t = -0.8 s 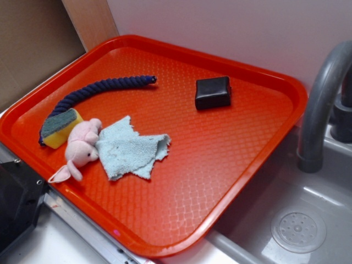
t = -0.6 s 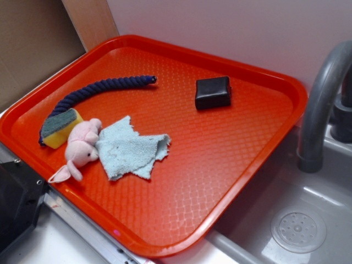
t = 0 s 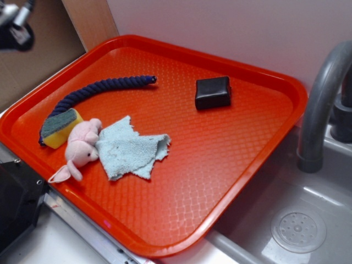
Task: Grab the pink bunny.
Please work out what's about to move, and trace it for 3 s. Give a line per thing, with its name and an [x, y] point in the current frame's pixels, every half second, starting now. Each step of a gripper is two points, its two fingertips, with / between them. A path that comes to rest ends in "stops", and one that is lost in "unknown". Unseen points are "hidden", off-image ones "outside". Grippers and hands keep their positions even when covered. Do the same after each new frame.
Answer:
pink plush bunny: [80, 148] [79, 148] [78, 148] [77, 148] [75, 148] [61, 76] [52, 33]
robot's right gripper: outside/[20, 40] [28, 95]/[70, 97] [60, 127]/[101, 134] [69, 142]/[106, 152] [70, 144]/[98, 152] [56, 91]/[84, 101] [57, 19]/[79, 29]

